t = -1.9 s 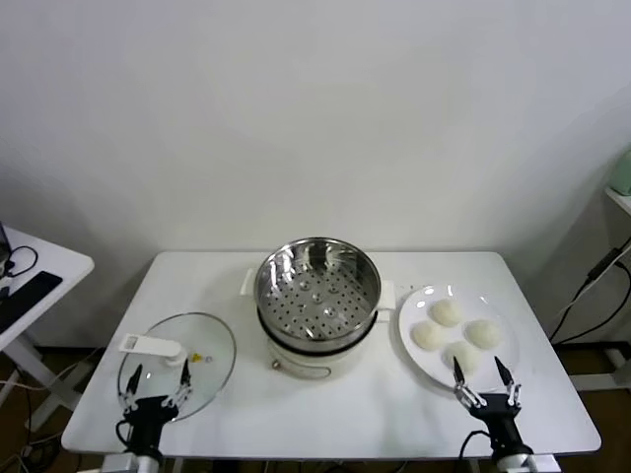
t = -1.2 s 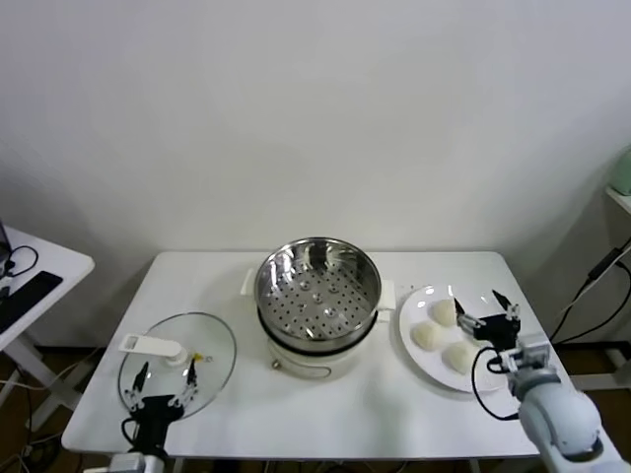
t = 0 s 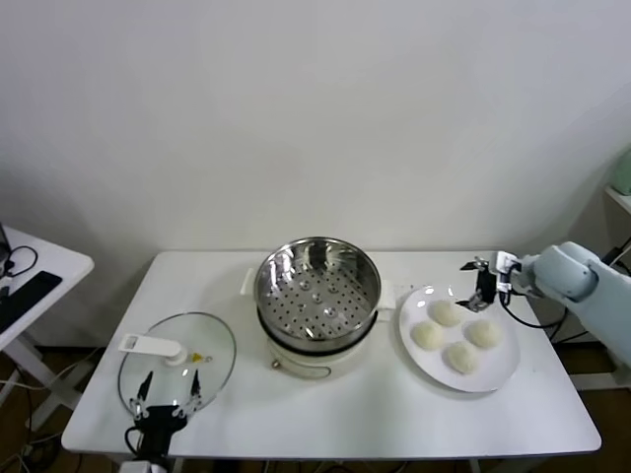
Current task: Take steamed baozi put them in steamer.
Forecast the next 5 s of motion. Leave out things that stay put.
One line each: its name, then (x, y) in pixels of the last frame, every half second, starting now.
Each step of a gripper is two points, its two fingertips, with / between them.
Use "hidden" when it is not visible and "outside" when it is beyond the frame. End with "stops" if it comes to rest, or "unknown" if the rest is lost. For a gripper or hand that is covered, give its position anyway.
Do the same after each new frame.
white baozi: (446, 312) (446, 312) (446, 312) (446, 312) (444, 312) (446, 296) (431, 264) (381, 235) (340, 245) (324, 261) (321, 267)
robot's left gripper: (153, 377)/(198, 374) (151, 379)/(196, 376) (146, 383)/(191, 380) (145, 385)/(190, 383) (144, 385)/(188, 383) (142, 388)/(186, 386) (140, 387)/(185, 385) (143, 388)/(188, 386) (147, 387)/(191, 386) (142, 390)/(187, 388) (142, 391)/(186, 388)
robot's right gripper: (460, 276)/(456, 310) (451, 279)/(456, 311) (449, 291)/(456, 322) (447, 299)/(454, 329) (444, 301)/(449, 327) (446, 293)/(452, 316) (425, 243)/(435, 268) (360, 220)/(382, 243) (318, 240)/(345, 254) (307, 257)/(334, 268) (303, 259)/(329, 269)

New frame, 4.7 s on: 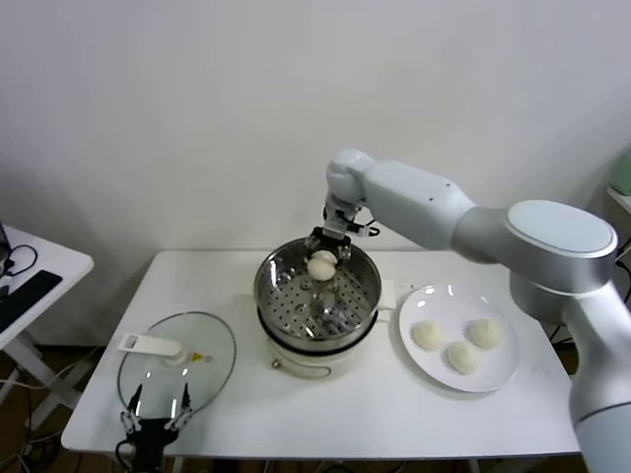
robot's right gripper: (305, 260)/(332, 271) (302, 260)/(329, 270) (300, 261)/(332, 274) (316, 242)/(349, 259) (380, 244)/(404, 273) (426, 288)/(442, 321) (430, 317)/(443, 350) (426, 318)/(437, 351) (424, 319)/(434, 351) (425, 325)/(435, 351) (427, 320)/(437, 346)

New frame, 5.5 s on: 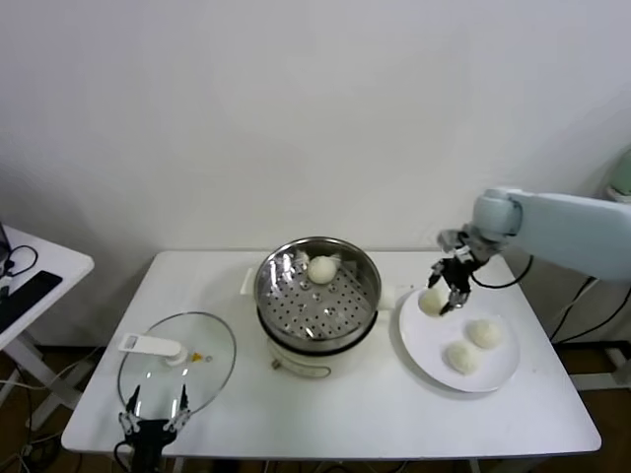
white baozi: (433, 302) (386, 259) (315, 266) (305, 276) (294, 286) (288, 292) stops
robot's right gripper: (427, 288)/(439, 315) (379, 245)/(390, 275) (311, 253)/(321, 283) (290, 271)/(298, 298) (284, 276)/(290, 303) (284, 279)/(290, 307) (296, 266)/(305, 300) (367, 266)/(380, 300) (445, 294)/(459, 329) (460, 330)/(475, 364) (458, 341)/(472, 376)

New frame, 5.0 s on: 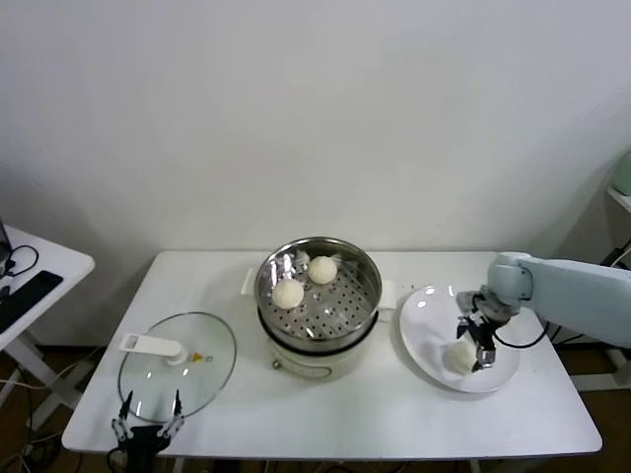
white baozi: (461, 357) (459, 352) (455, 331) (409, 322) (364, 313) (327, 317) (315, 323) stops
robot's right gripper: (458, 341)/(472, 376) (456, 342)/(467, 370) (447, 323)/(460, 349) (411, 267)/(433, 292) (346, 276)/(377, 293) (308, 316)/(340, 326) (293, 323)/(330, 331) (320, 290)/(360, 303) (401, 260)/(430, 287) (458, 285)/(478, 316) (478, 310)/(496, 342)

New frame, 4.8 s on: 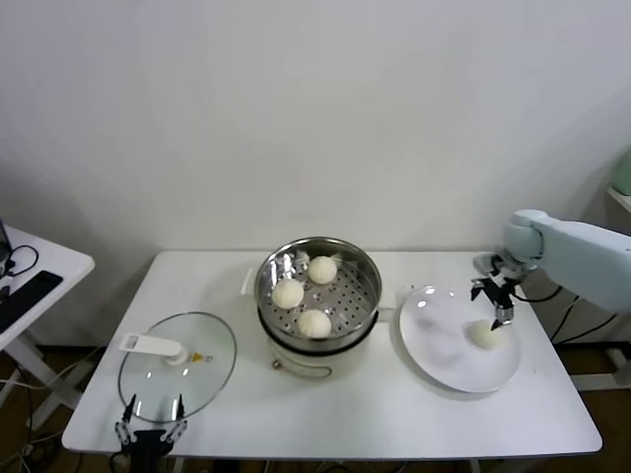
white baozi: (484, 333) (484, 333) (483, 330) (480, 316) (455, 279) (405, 261) (367, 275) (349, 286) (347, 292) stops
robot's right gripper: (472, 301)/(490, 332) (480, 317)/(496, 349) (481, 324)/(495, 352) (480, 311)/(493, 337) (456, 268)/(469, 295) (405, 247)/(416, 278) (365, 263)/(374, 292) (346, 274)/(355, 302) (342, 279)/(352, 307) (349, 267)/(360, 300) (357, 231)/(359, 266)

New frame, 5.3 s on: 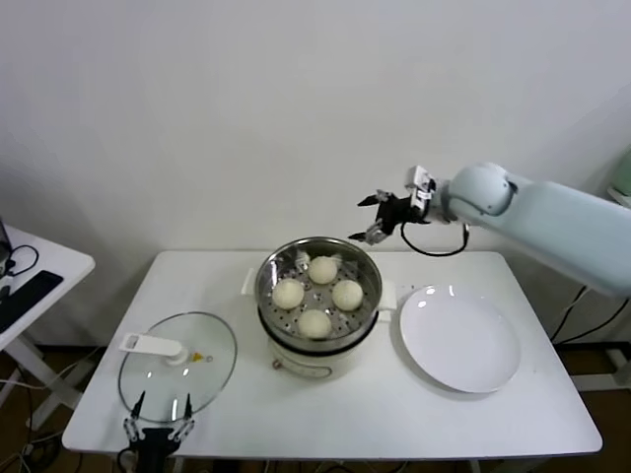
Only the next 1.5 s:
robot's right gripper: (359, 213)/(350, 247) (407, 213)/(381, 239) (435, 257)/(400, 273) (463, 334)/(423, 339)

